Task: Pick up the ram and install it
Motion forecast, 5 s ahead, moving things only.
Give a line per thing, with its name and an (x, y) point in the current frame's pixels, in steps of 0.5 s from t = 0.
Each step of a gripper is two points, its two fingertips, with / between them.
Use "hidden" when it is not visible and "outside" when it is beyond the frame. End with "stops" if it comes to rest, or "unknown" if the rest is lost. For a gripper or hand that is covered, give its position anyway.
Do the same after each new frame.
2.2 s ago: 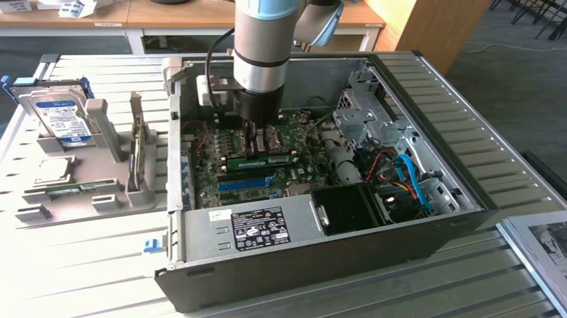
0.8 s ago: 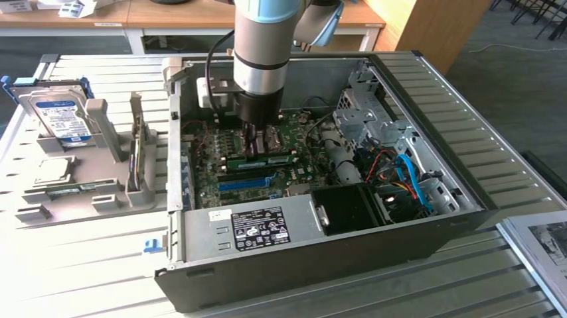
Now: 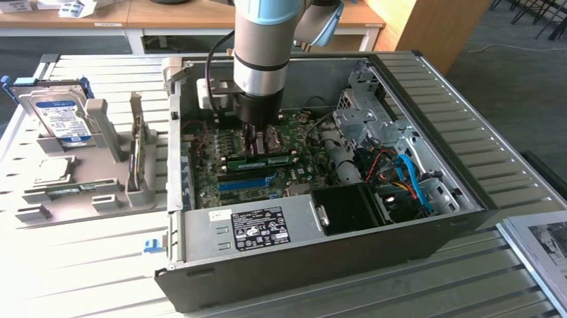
black robot gripper: (252, 162)/(252, 159) (252, 162)/(252, 159) (252, 162)/(252, 160) (252, 163)/(252, 160) (252, 163)/(252, 160) (252, 159)/(252, 157) (252, 155)/(252, 152) (252, 151)/(252, 148) (253, 146)/(252, 143) (254, 138)/(253, 136) (255, 131)/(254, 128)

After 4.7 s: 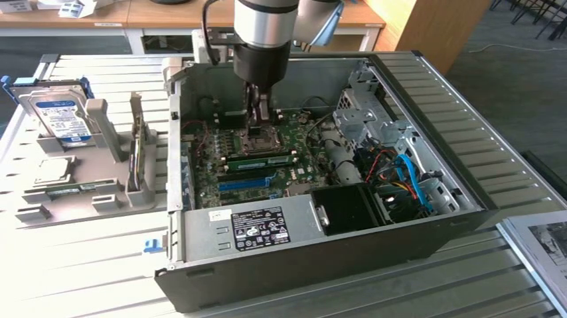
black robot gripper: (254, 135)/(253, 133) (255, 128)/(254, 125) (255, 122)/(255, 119) (256, 117)/(255, 115) (256, 114)/(255, 112) (258, 113)/(257, 110) (262, 112)/(261, 110) (267, 112)/(266, 109) (272, 112)/(271, 109) (276, 111)/(276, 108) (276, 108)/(276, 105)

